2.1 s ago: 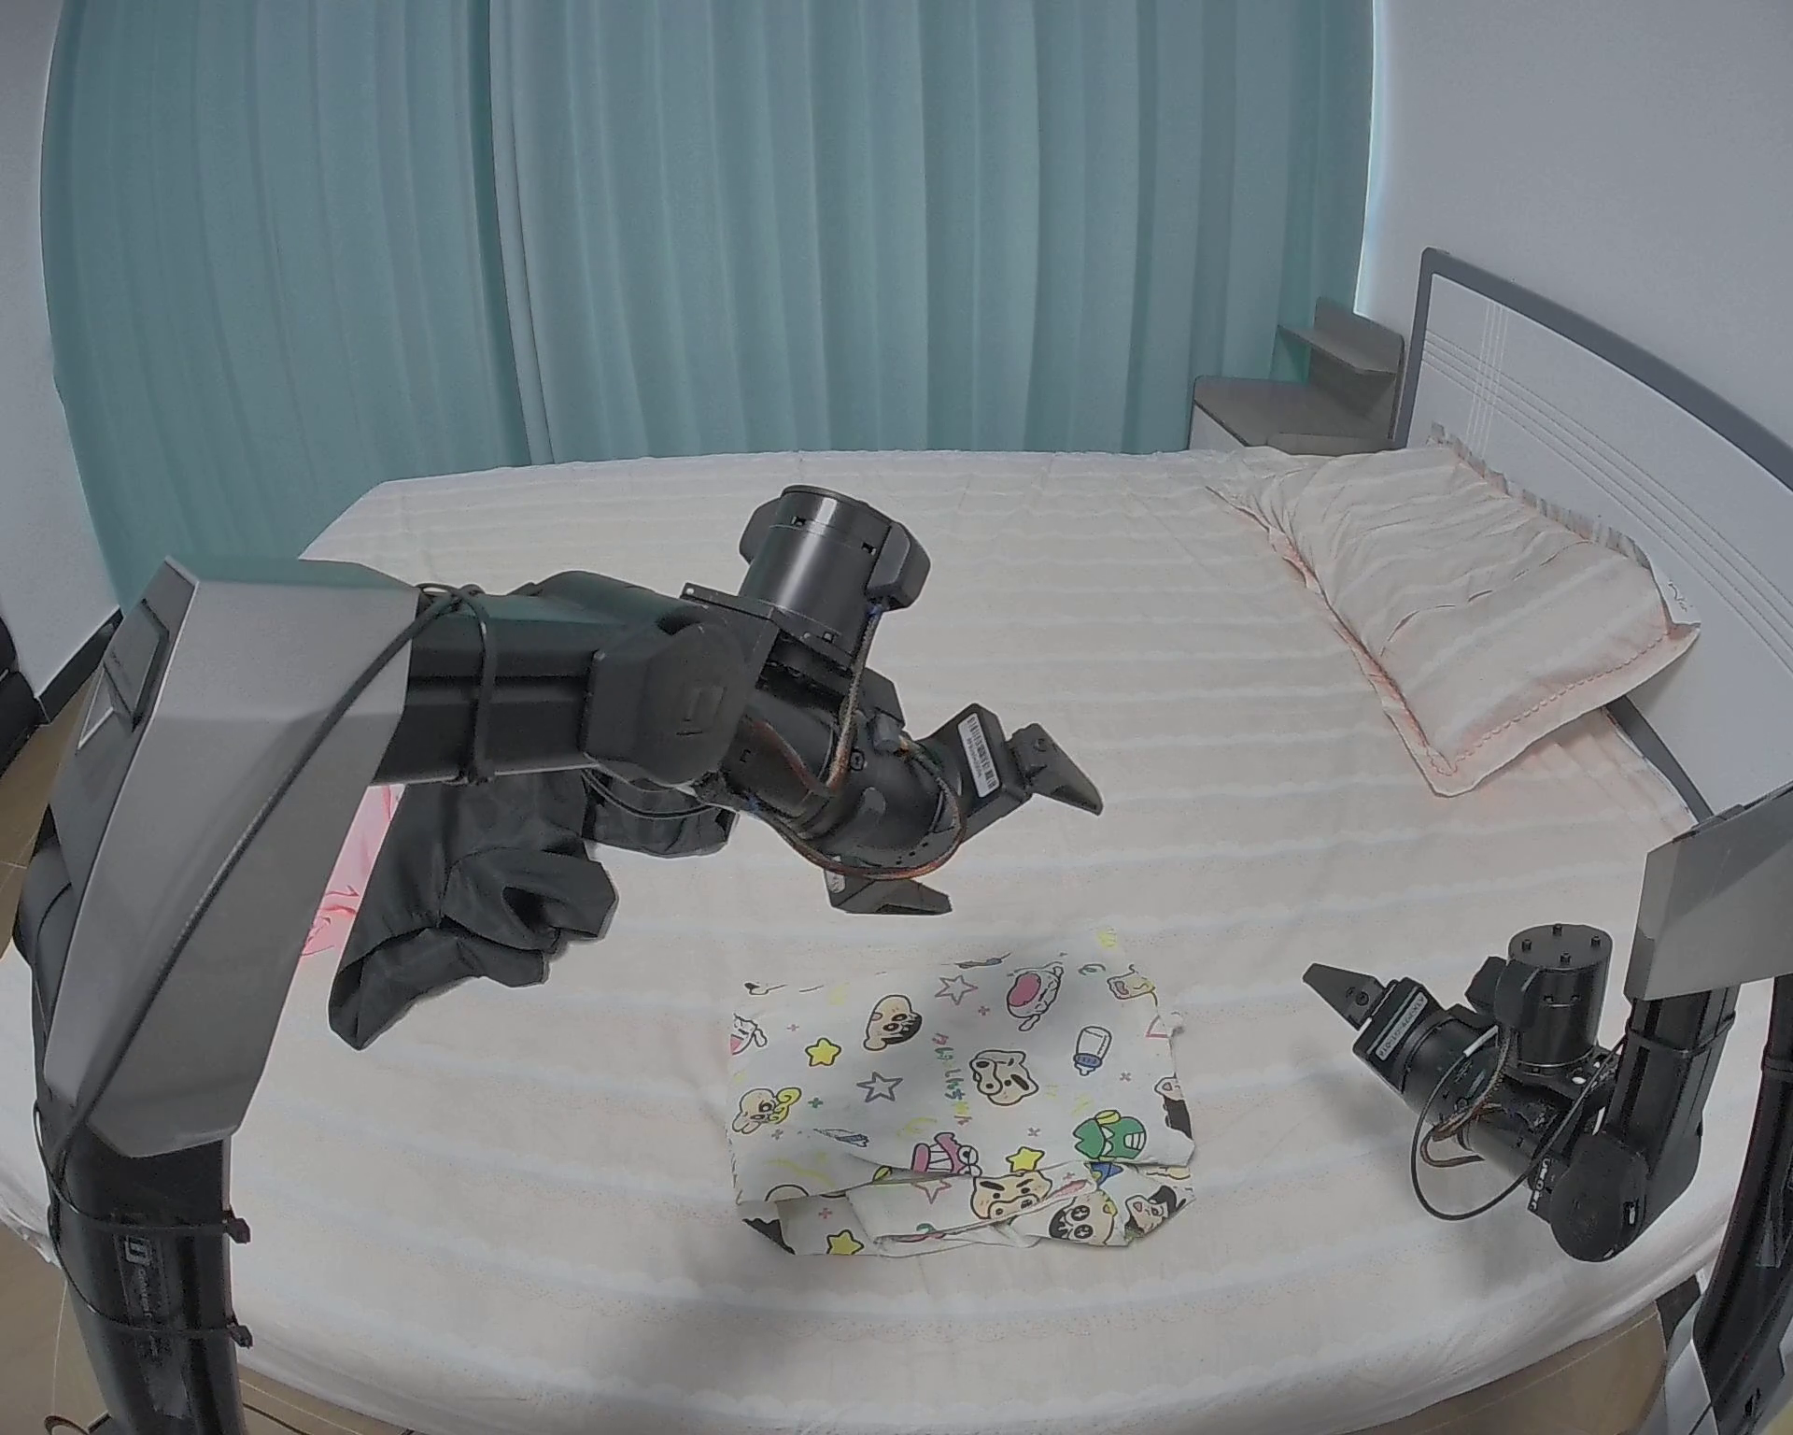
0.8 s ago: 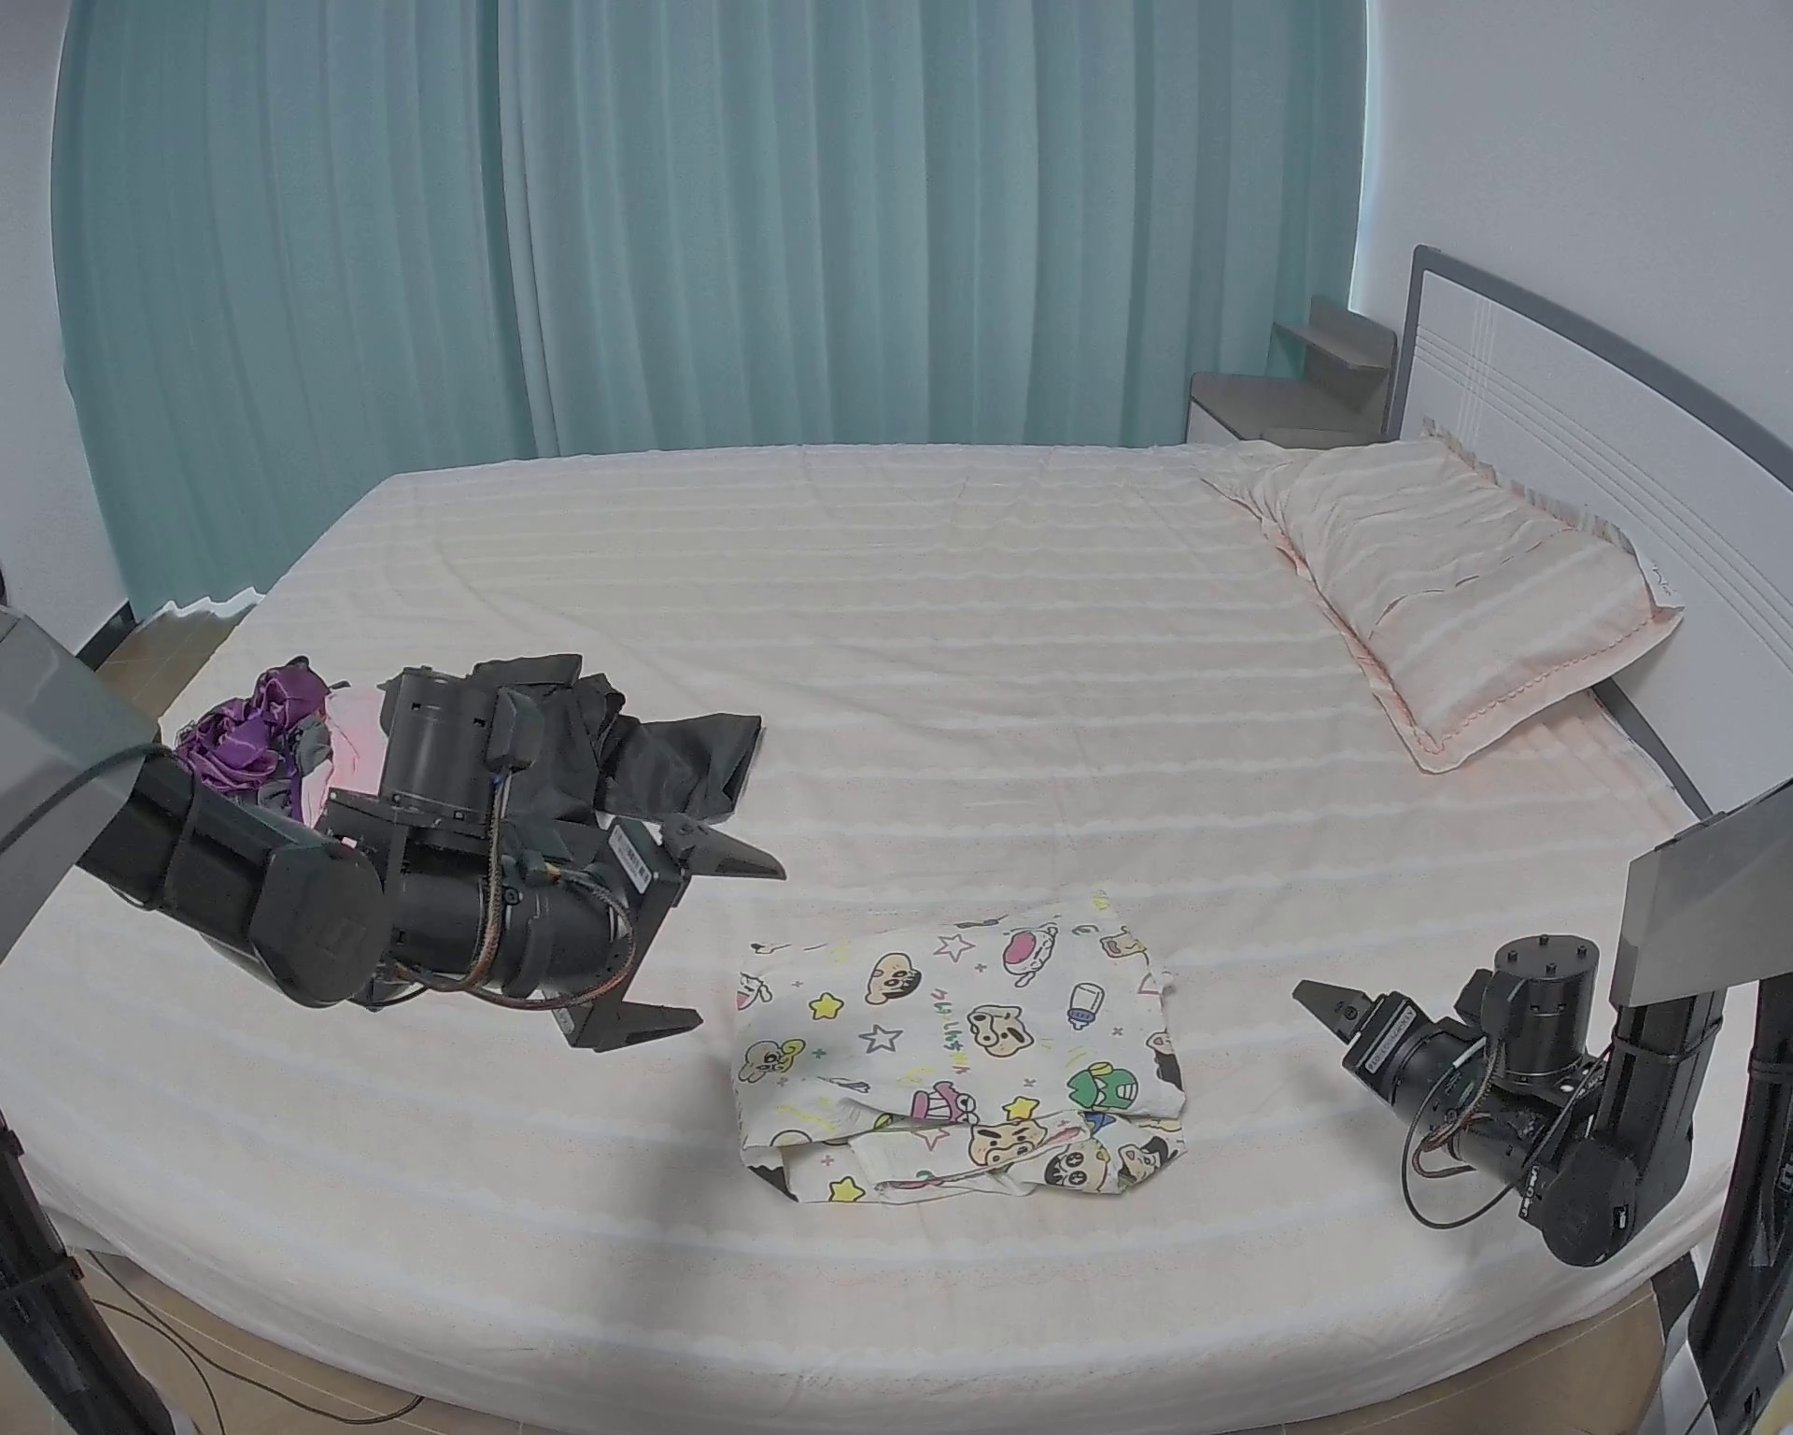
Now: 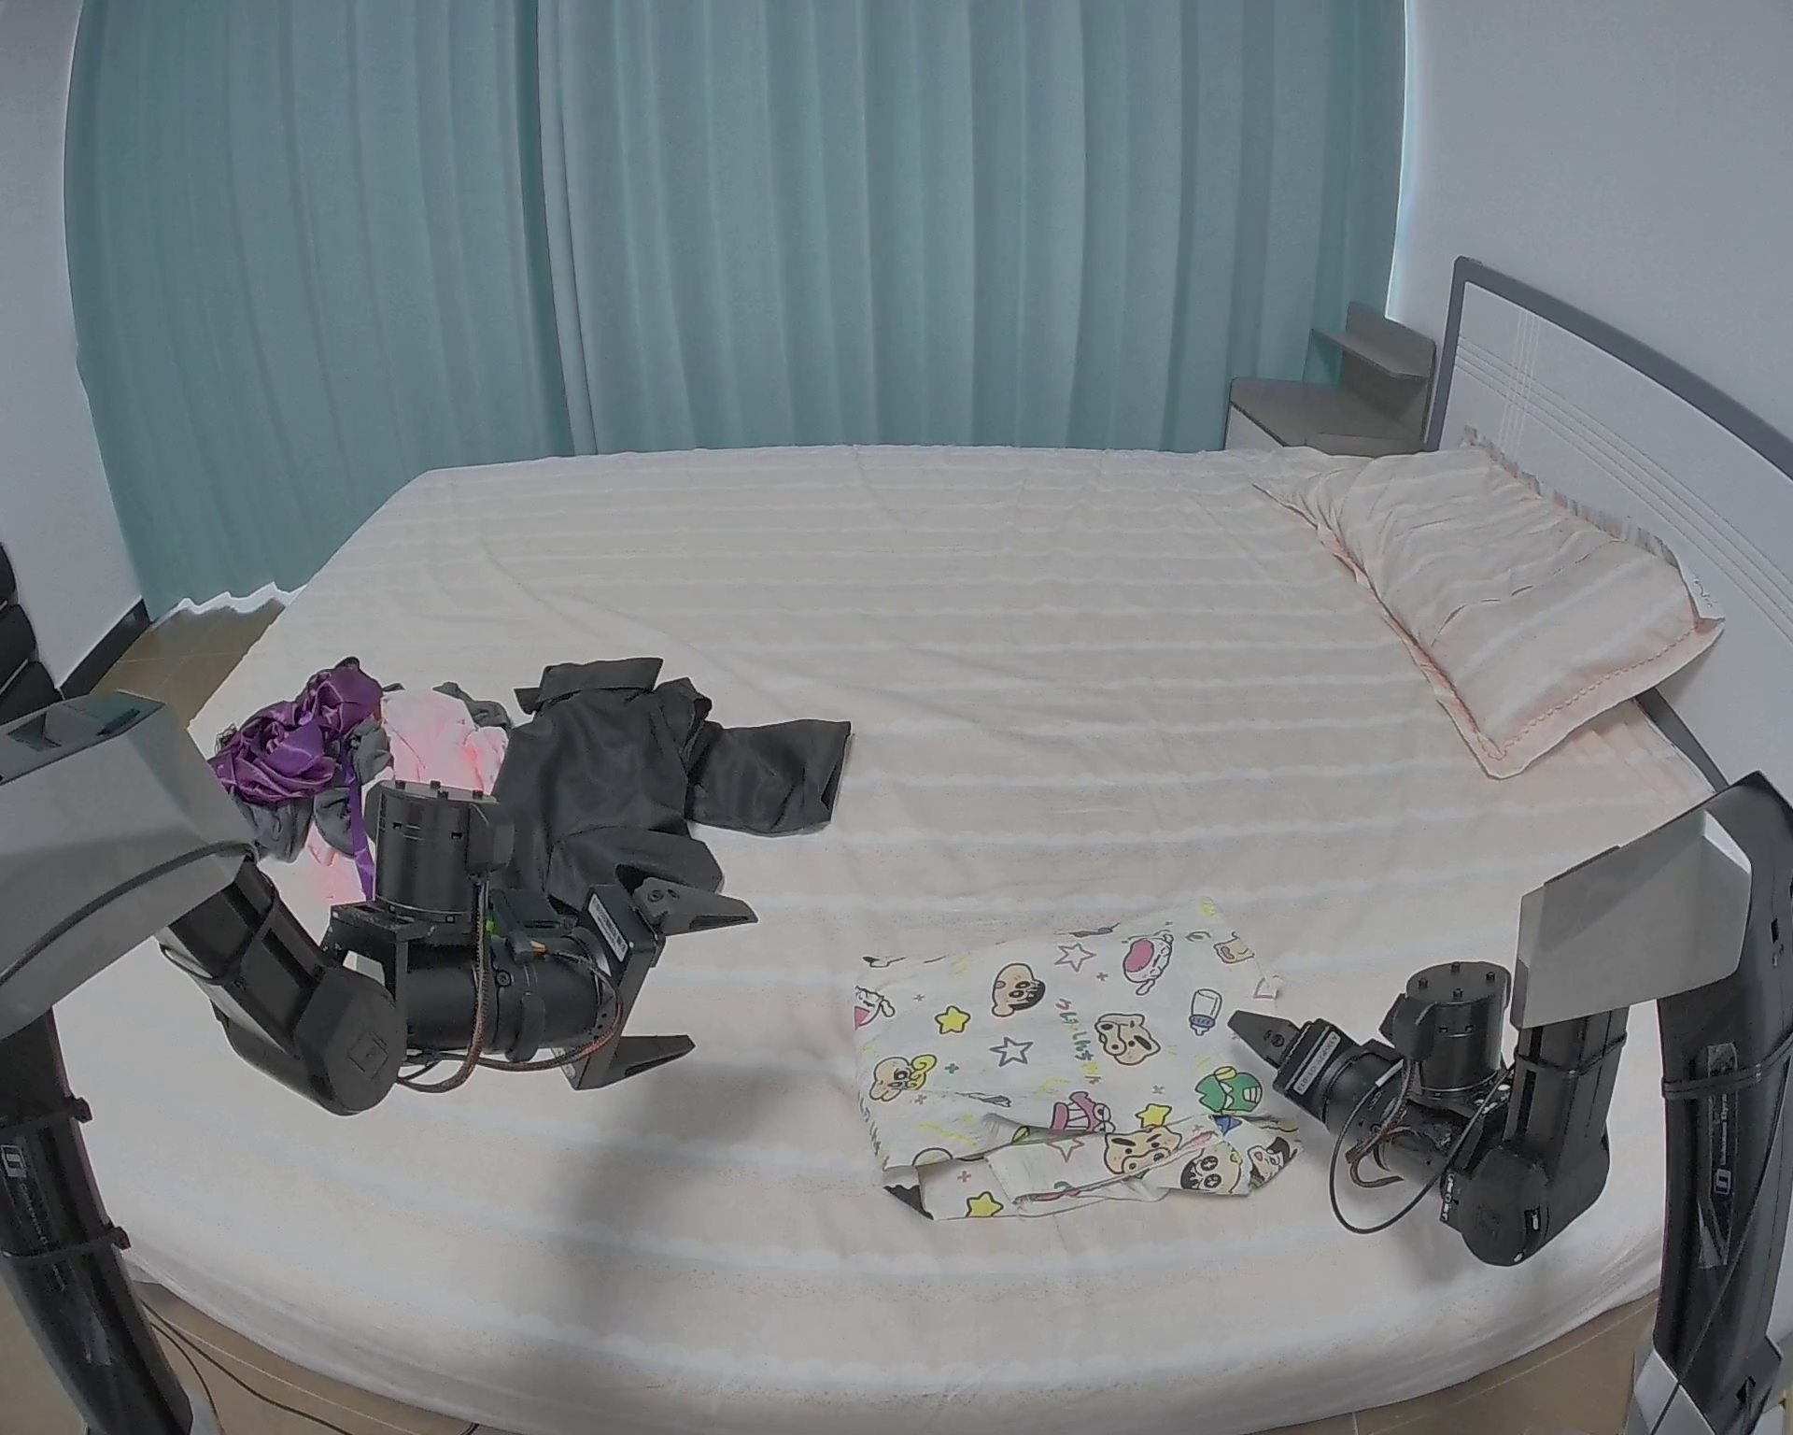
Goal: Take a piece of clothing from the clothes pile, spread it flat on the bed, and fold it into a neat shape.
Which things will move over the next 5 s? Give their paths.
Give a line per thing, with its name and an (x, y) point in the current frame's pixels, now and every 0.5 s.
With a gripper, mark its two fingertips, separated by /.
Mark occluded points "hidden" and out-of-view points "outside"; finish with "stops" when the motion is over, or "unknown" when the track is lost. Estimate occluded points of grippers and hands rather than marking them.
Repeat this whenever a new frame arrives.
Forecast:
robot's right gripper: (1237, 1018)/(1313, 1076) (1236, 1059)/(1295, 1097) (1290, 1085)/(1294, 1087) (1296, 1104)/(1317, 1115) (1250, 1072)/(1336, 1116) (1298, 1098)/(1302, 1099) (1324, 1094)/(1327, 1095) (1354, 1110)/(1358, 1111) (1322, 1152)/(1384, 1164) (1280, 1020)/(1376, 1047) (1205, 915)/(1293, 948)

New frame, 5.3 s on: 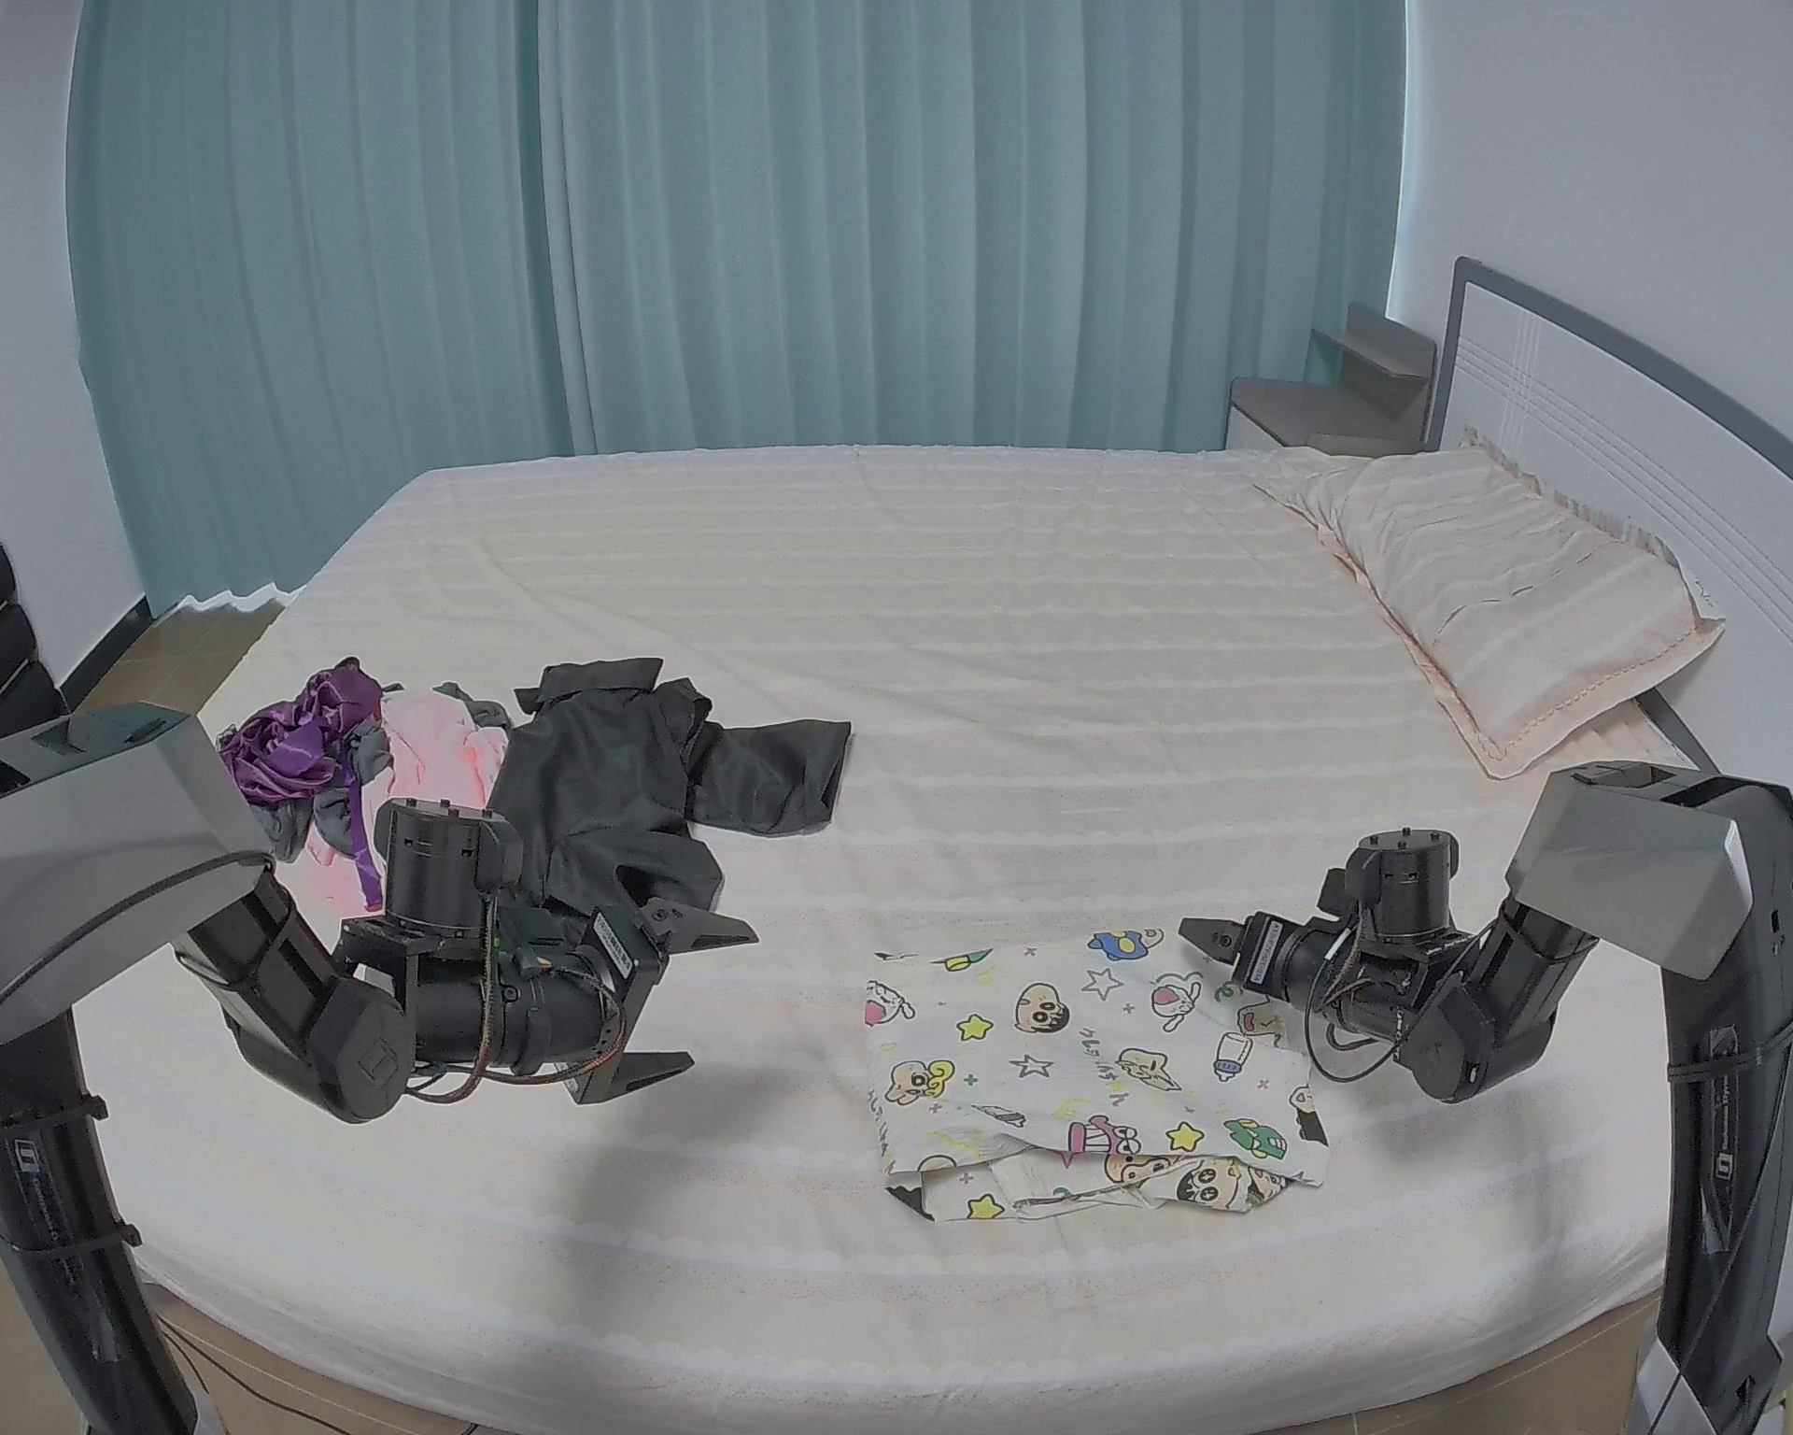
robot's right gripper: (1188, 926)/(1275, 956) (1233, 956)/(1245, 960) (1293, 944)/(1297, 945) (1295, 936)/(1341, 958) (1310, 1007)/(1396, 1045) (1294, 1099)/(1377, 1137) (1262, 1149)/(1348, 1184) (1267, 1123)/(1344, 1175) (1295, 1148)/(1319, 1165) (1330, 1155)/(1333, 1158) (1358, 1118)/(1362, 1121)

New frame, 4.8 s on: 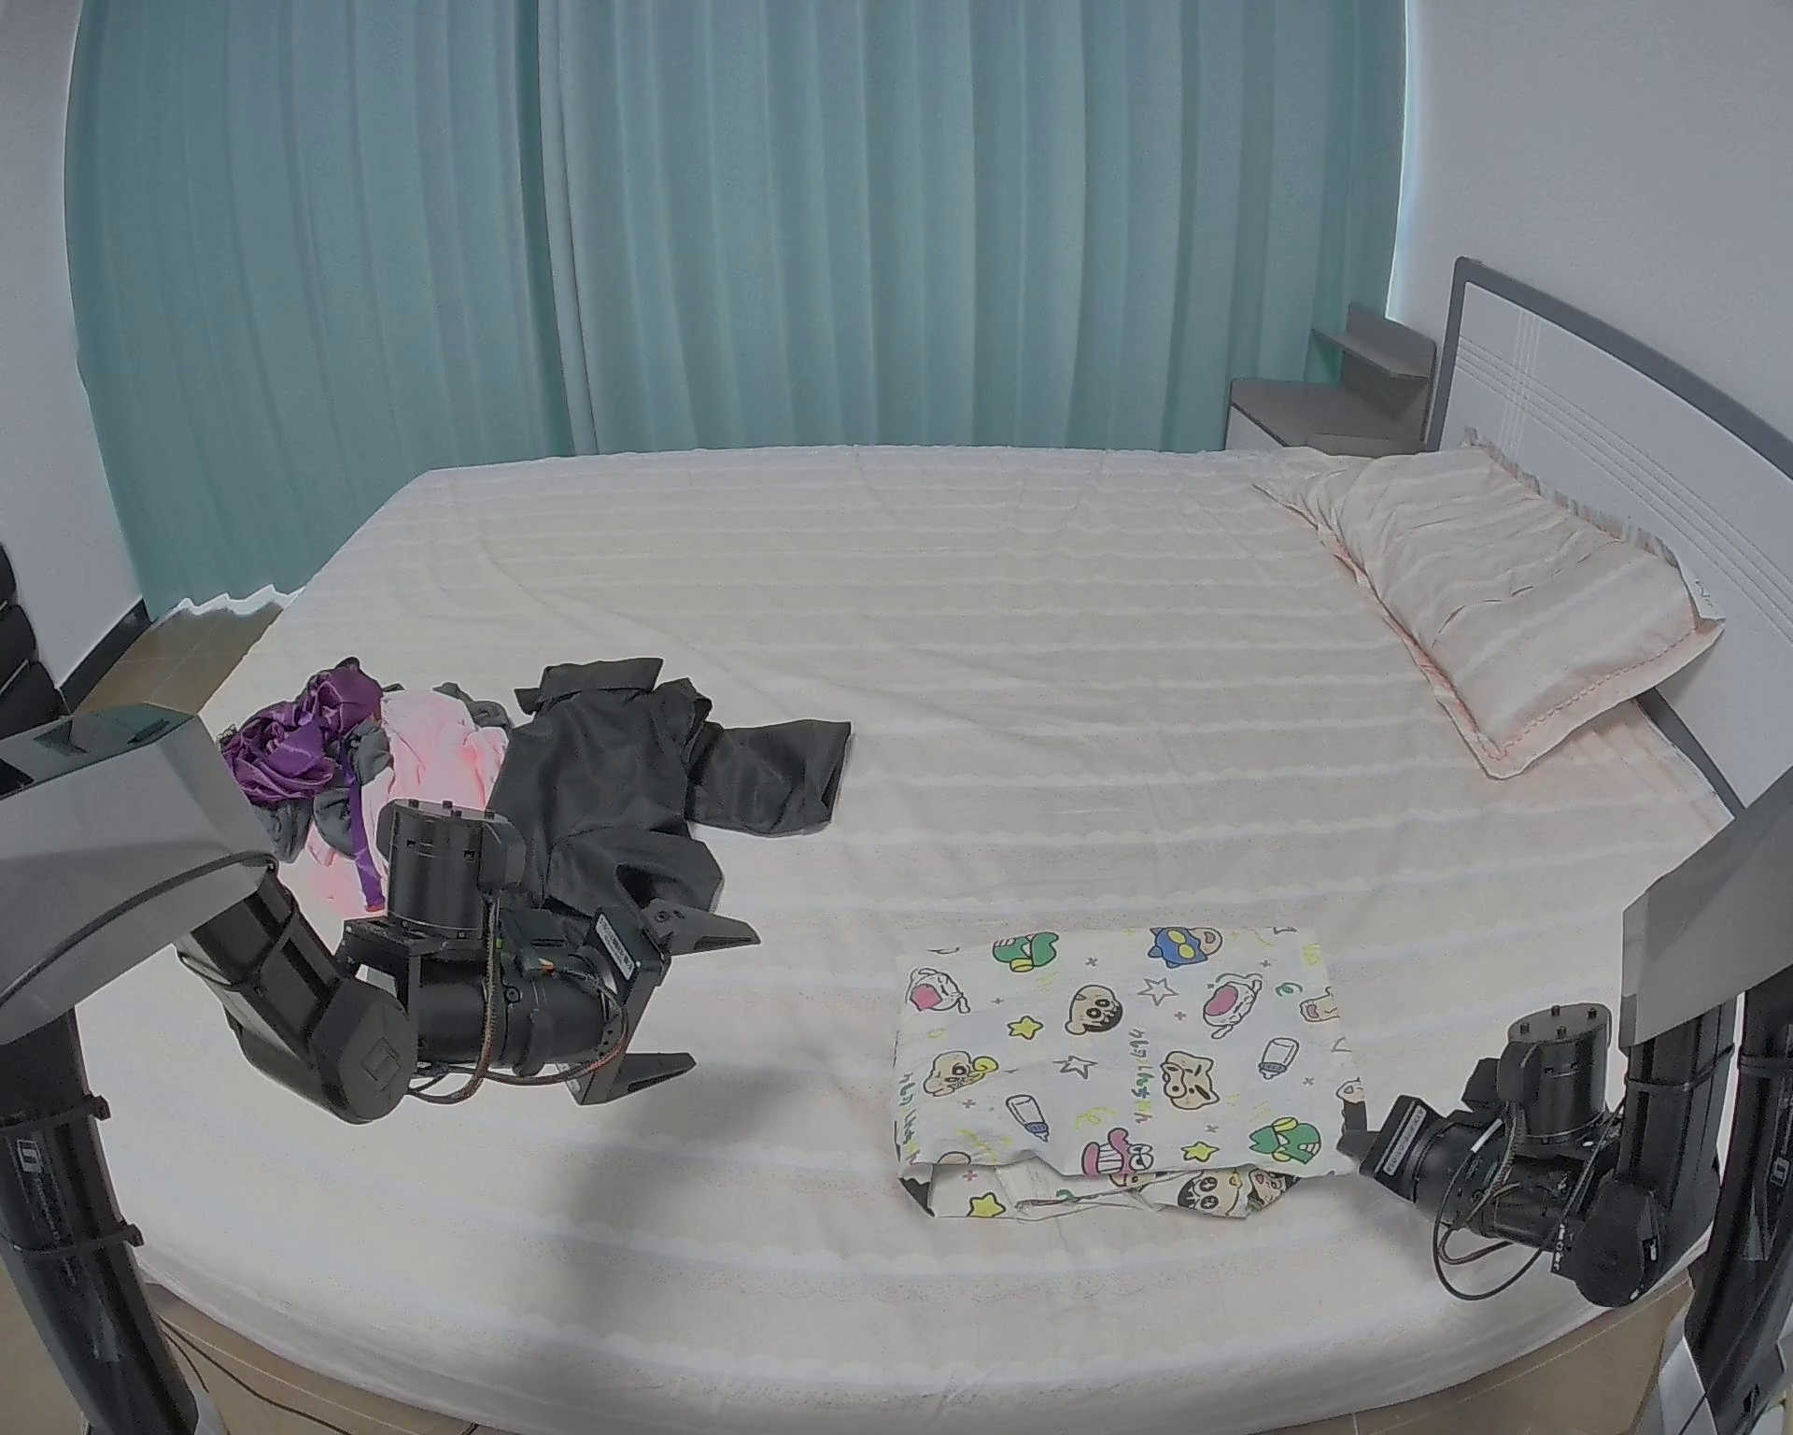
white cartoon-print shirt: (1121, 1073) (1126, 1076) (1127, 1080) (1128, 1084) (1129, 1087) (1121, 1087) (1073, 1098) (998, 1115) (983, 1118) stops
robot's left gripper: (693, 1055)/(752, 940) (693, 1055)/(752, 940) (693, 1055)/(752, 940) (693, 1056)/(753, 940) (693, 1055)/(753, 940) (694, 1056)/(758, 944) (708, 1076)/(786, 978) (685, 1094)/(792, 1033) (737, 1088)/(851, 1044) (801, 1082)/(817, 1077) (782, 1098)/(791, 1096)
robot's right gripper: (1346, 1139)/(1349, 1142) (1366, 1130)/(1370, 1133) (1380, 1157)/(1385, 1158) (1373, 1201)/(1378, 1202) (1329, 1147)/(1425, 1171) (1304, 1045)/(1390, 1082) (1290, 1039)/(1372, 1082) (1189, 1064)/(1275, 1095) (1108, 1090)/(1199, 1111) (1117, 1107)/(1155, 1113) (1136, 1102)/(1140, 1102)

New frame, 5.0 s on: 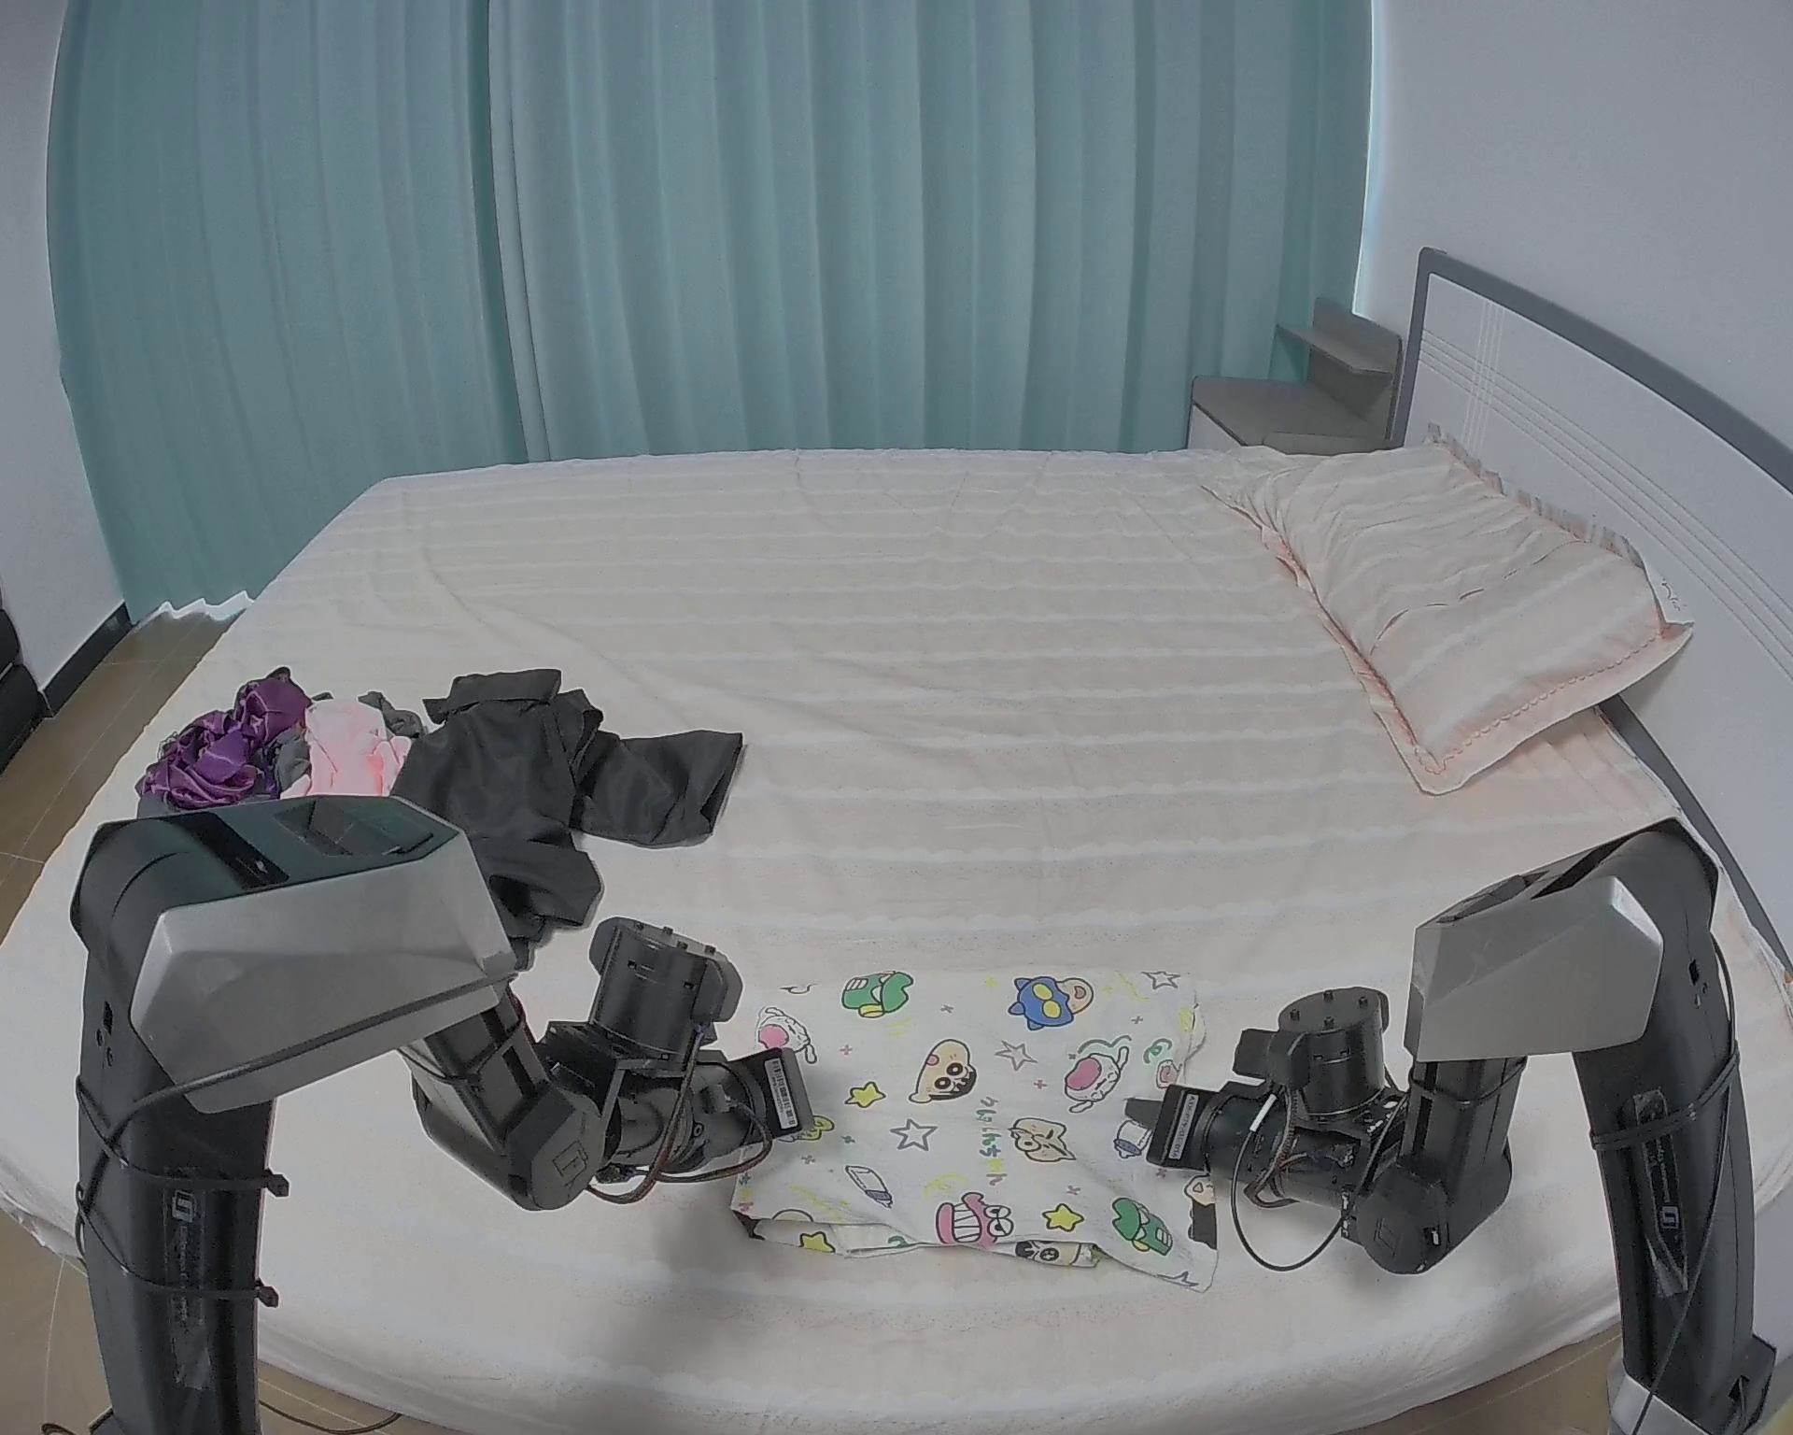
white cartoon-print shirt: (975, 1121) (958, 1113) (952, 1086) (944, 1064) (925, 1058) (902, 1052) (893, 1047) (886, 1048) (888, 1057) stops
robot's left gripper: (782, 1098)/(791, 1096) (755, 1086)/(765, 1082) (745, 1059)/(754, 1055) (747, 1037)/(755, 1032) (722, 1021)/(730, 1016) (704, 1017)/(711, 1012) (692, 1016)/(700, 1011) (689, 1023)/(697, 1018) (655, 1056)/(726, 1012) (606, 1053)/(680, 964) (615, 1041)/(681, 949)
robot's right gripper: (1136, 1102)/(1140, 1102) (1137, 1102)/(1141, 1102) (1136, 1092)/(1140, 1093) (1137, 1076)/(1141, 1077) (1158, 1055)/(1162, 1056) (1163, 1052)/(1167, 1053) (1167, 1053)/(1171, 1054) (1167, 1050)/(1171, 1051) (1170, 1048)/(1174, 1049) (1114, 1124)/(1179, 1131) (1050, 1176)/(1145, 1164)

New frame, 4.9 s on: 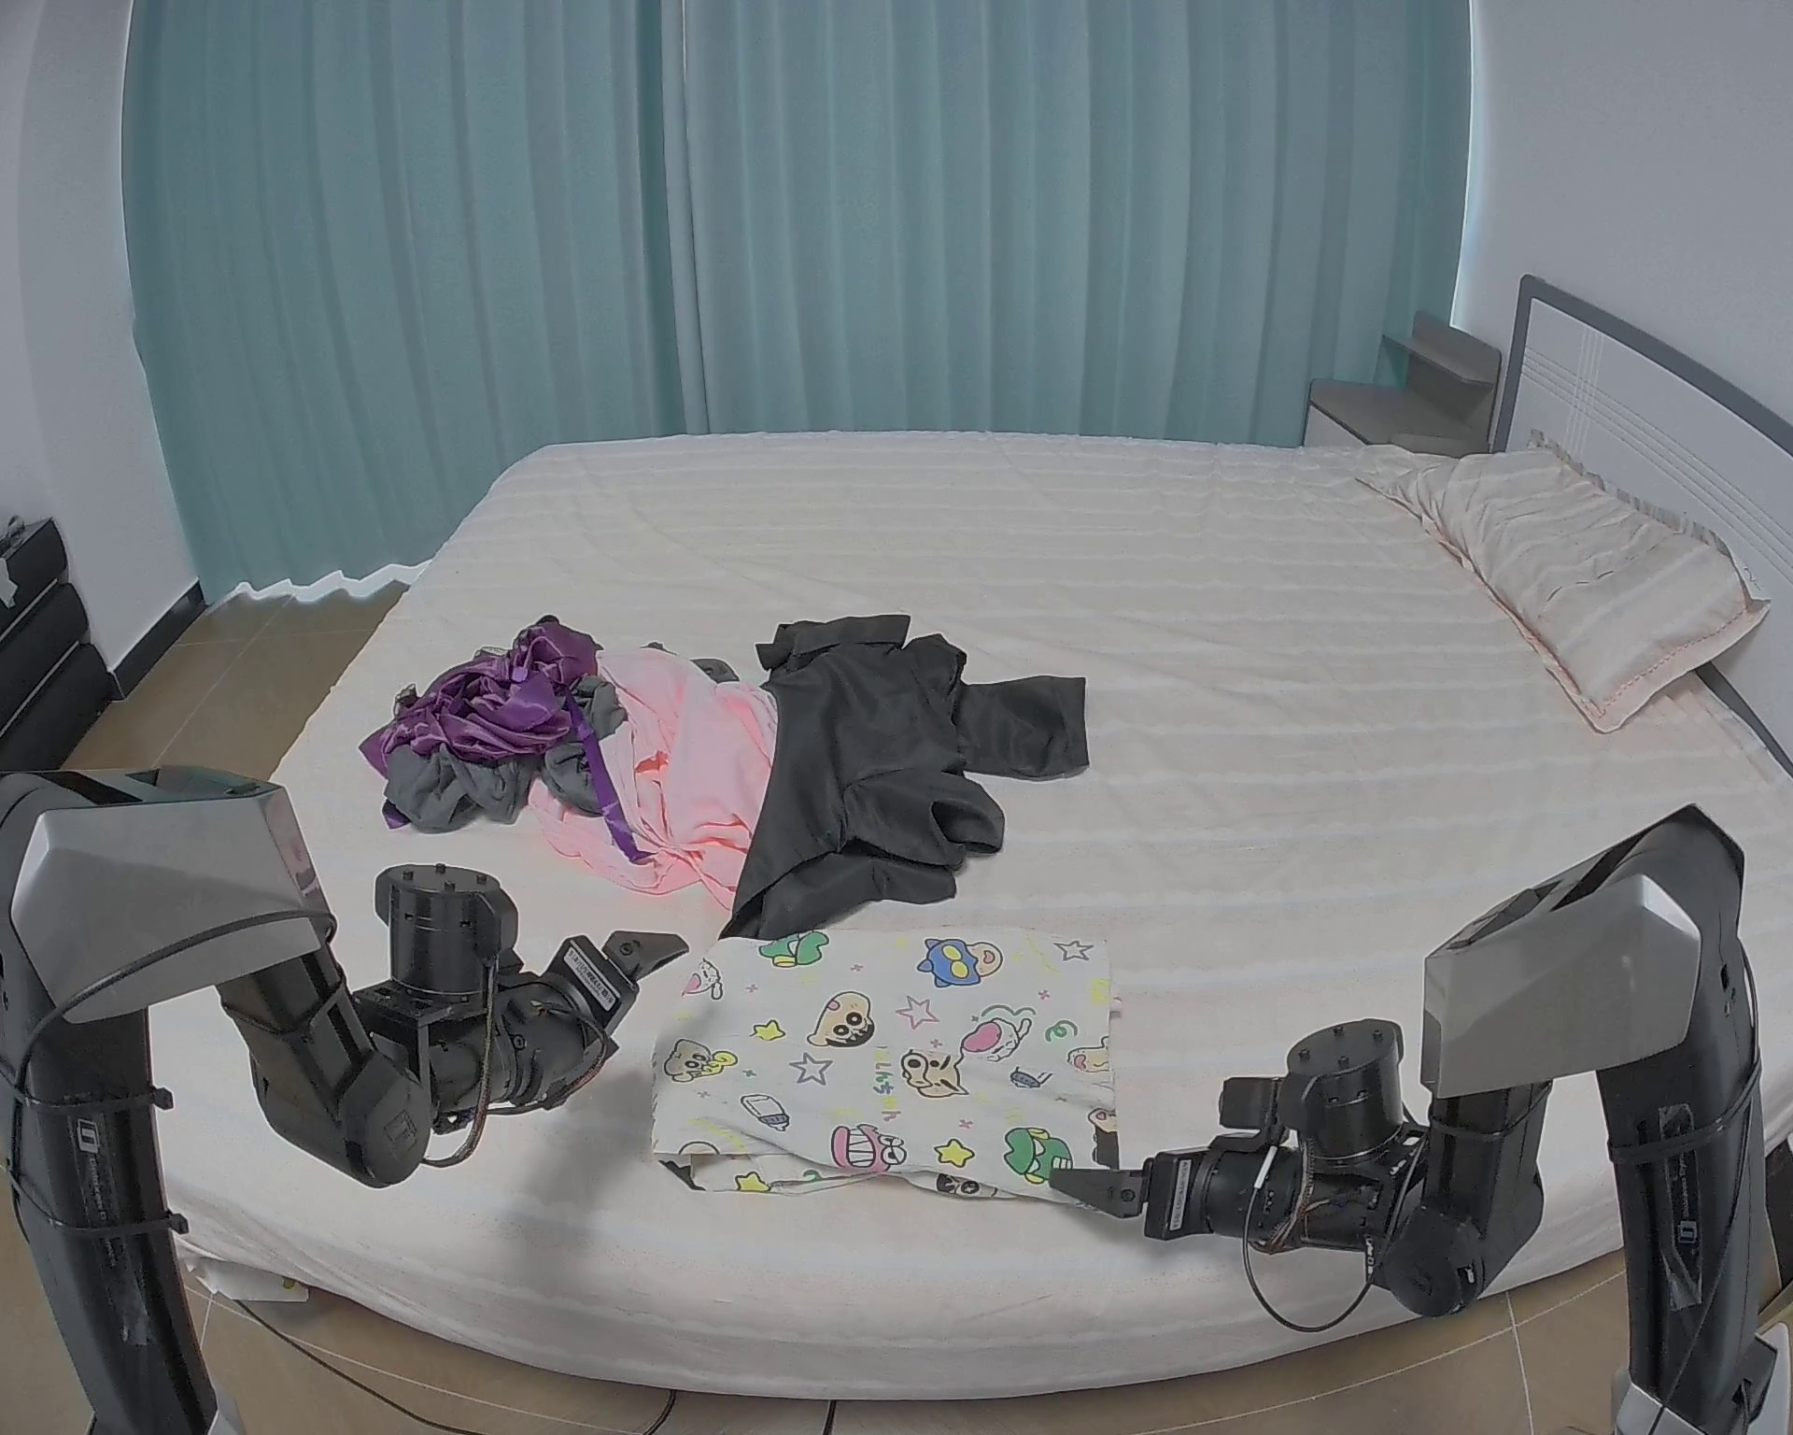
robot's right gripper: (1058, 1170)/(1153, 1162) (1078, 1178)/(1107, 1174) (1134, 1191)/(1139, 1191) (1113, 1199)/(1143, 1195) (1034, 1197)/(1125, 1182) (1100, 1198)/(1104, 1198) (1128, 1210)/(1136, 1208) (1080, 1103)/(1175, 1101) (1038, 922)/(1129, 951) (1030, 940)/(1122, 970) (1082, 949)/(1090, 951)

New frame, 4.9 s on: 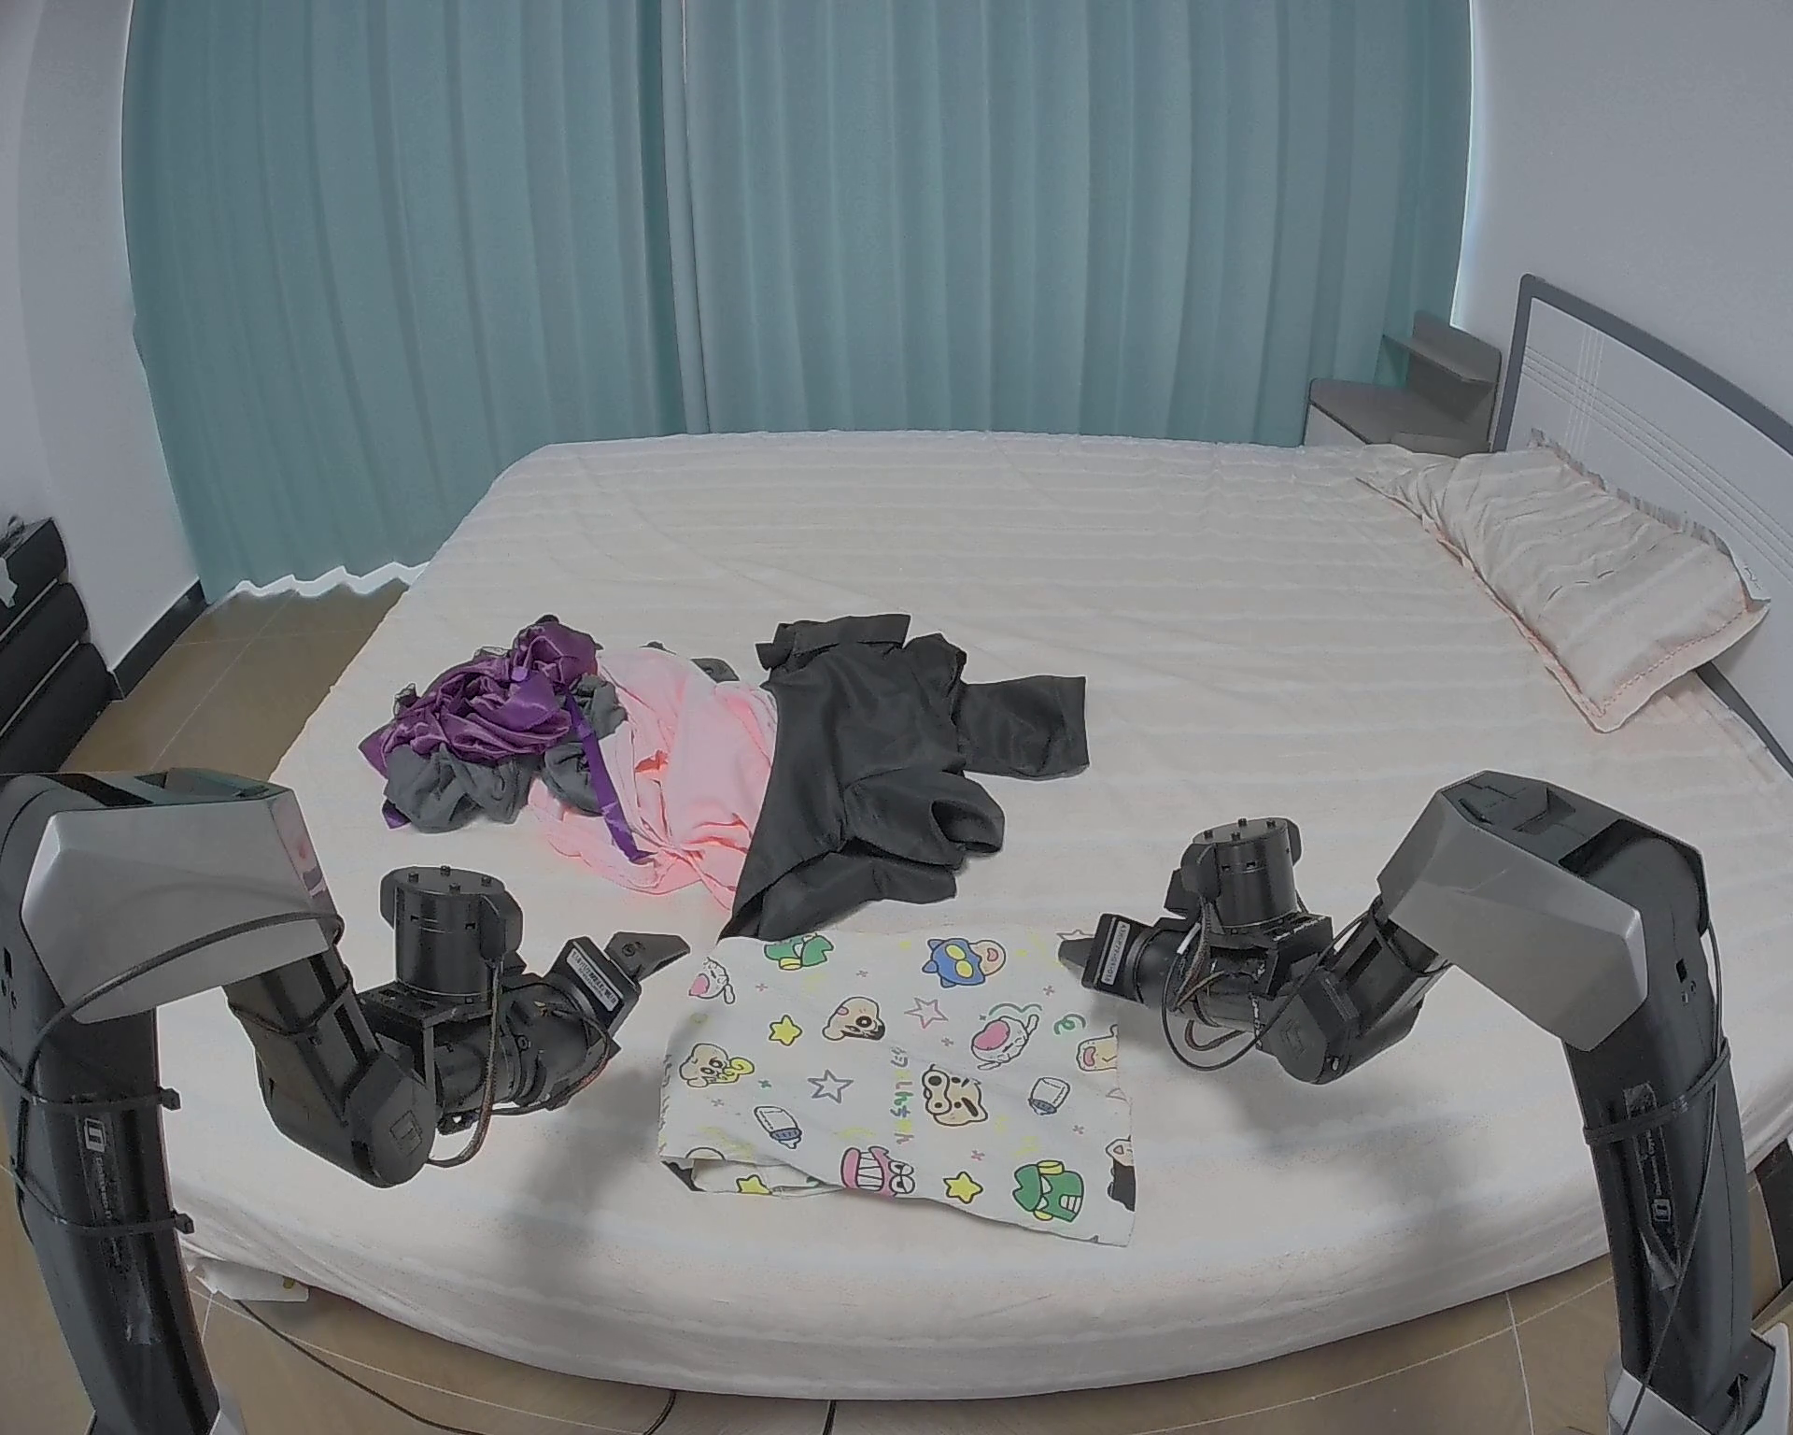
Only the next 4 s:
robot's left gripper: (616, 1042)/(682, 949) (614, 1043)/(680, 951) (614, 1044)/(680, 951) (586, 1003)/(642, 903) (435, 849)/(497, 746) (205, 831)/(270, 745) outside/(86, 1061) (86, 1193)/(217, 1266) (87, 1195)/(218, 1269)
robot's right gripper: (1068, 948)/(1095, 957) (1110, 929)/(1114, 930) (1095, 914)/(1155, 940) (1184, 873)/(1272, 924) (1397, 818)/(1488, 864) (1643, 929)/(1712, 944) (1705, 1161)/(1791, 1111) (1708, 1182)/outside (1696, 1196)/(1790, 1135)

